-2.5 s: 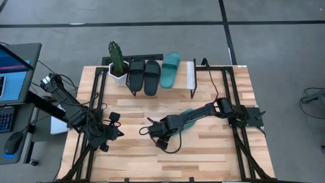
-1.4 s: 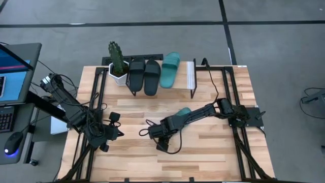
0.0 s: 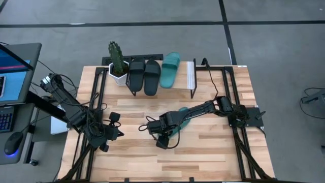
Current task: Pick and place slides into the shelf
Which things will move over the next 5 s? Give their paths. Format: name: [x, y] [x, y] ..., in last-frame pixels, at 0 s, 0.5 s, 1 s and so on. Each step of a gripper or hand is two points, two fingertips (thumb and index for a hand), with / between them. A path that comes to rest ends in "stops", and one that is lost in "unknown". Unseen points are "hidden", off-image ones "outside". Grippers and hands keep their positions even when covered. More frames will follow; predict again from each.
teal slide sandal: [176, 124] [176, 123] [175, 123] [175, 123] [176, 123] [179, 124] [186, 127] [195, 129] [198, 126] [197, 122] [196, 118]
robot's right gripper: [163, 140]/[166, 133] [160, 142]/[161, 136] [161, 142]/[162, 135] [162, 140]/[164, 135] [162, 137]/[163, 137] [166, 140]/[166, 140] [178, 148]/[178, 148] [192, 139]/[192, 138] [188, 132]/[188, 132] [189, 129]/[189, 129] [193, 125]/[193, 125]

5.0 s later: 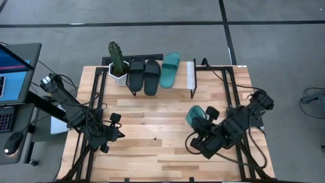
teal slide sandal: [196, 118] [193, 102] [191, 81] [192, 83] [197, 112] [195, 134] [198, 153] stops
robot's left gripper: [125, 136]/[125, 136] [125, 136]/[125, 136] [126, 136]/[126, 136] [131, 135]/[131, 135] [133, 135]/[133, 135] [132, 138]/[132, 138] [133, 136]/[133, 136] [134, 130]/[134, 130] [137, 126]/[137, 126] [139, 131]/[139, 131] [139, 136]/[139, 136]
robot's right gripper: [193, 125]/[193, 125] [191, 115]/[191, 114] [189, 86]/[189, 86] [188, 77]/[188, 77] [190, 69]/[190, 69] [187, 97]/[187, 97] [199, 118]/[199, 118] [208, 126]/[208, 126] [215, 151]/[218, 149] [204, 162]/[211, 159] [204, 161]/[211, 158]

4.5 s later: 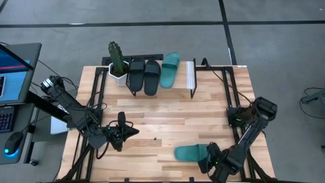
teal slide sandal: [198, 153] [198, 152] [197, 147] [196, 142] [194, 139] [193, 137] [196, 117] stops
robot's left gripper: [139, 131]/[139, 131] [139, 136]/[139, 136] [139, 139]/[139, 139] [139, 139]/[139, 139] [139, 140]/[139, 140] [138, 141]/[138, 141] [138, 143]/[138, 143] stops
robot's right gripper: [204, 162]/[211, 159] [204, 161]/[211, 158] [203, 154]/[210, 150] [203, 148]/[210, 144] [198, 150]/[206, 147] [199, 144]/[206, 141] [207, 121]/[214, 120] [196, 126]/[201, 124] [193, 123]/[199, 121] [194, 120]/[200, 117] [195, 119]/[200, 116]

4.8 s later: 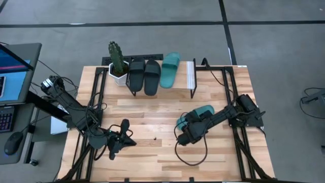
teal slide sandal: [196, 117] [196, 117] [196, 125] [194, 123] [194, 97] [196, 71] [191, 64] [190, 65] [189, 65] [189, 65] [187, 68]
robot's right gripper: [195, 120]/[200, 116] [200, 119]/[205, 116] [206, 119]/[206, 119] [200, 119]/[200, 119] [199, 91]/[199, 91] [198, 63]/[198, 63] [195, 55]/[195, 55] [191, 57]/[191, 57] [190, 57]/[190, 57] [190, 55]/[190, 55] [188, 61]/[188, 61]

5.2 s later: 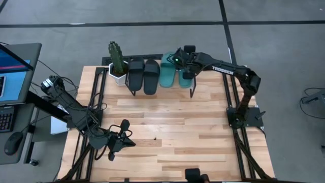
human hand: outside outside [189, 182]/[204, 176] [190, 182]/[208, 178] outside [189, 179]/[218, 173] [189, 179]/[218, 174] [191, 177]/[221, 172] [193, 174]/[223, 169] outside outside
robot's right gripper: [187, 61]/[187, 61] [184, 63]/[184, 61] [183, 67]/[184, 59] [185, 63]/[186, 53] [191, 58]/[194, 48] [193, 63]/[195, 55] [191, 65]/[193, 56] [192, 64]/[194, 55] [193, 60]/[196, 51] [178, 62]/[179, 54] [182, 89]/[182, 80]

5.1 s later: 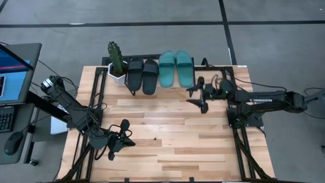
robot's left gripper: [136, 145]/[136, 145] [136, 145]/[136, 145] [136, 145]/[136, 145] [136, 145]/[136, 145] [136, 145]/[136, 145] [126, 142]/[126, 142] [112, 116]/[112, 116] [114, 98]/[114, 98] [118, 116]/[118, 116] [123, 123]/[123, 123] [123, 123]/[123, 123]
robot's right gripper: [184, 96]/[184, 87] [194, 111]/[193, 101] [199, 120]/[196, 111] [199, 124]/[197, 116] stops

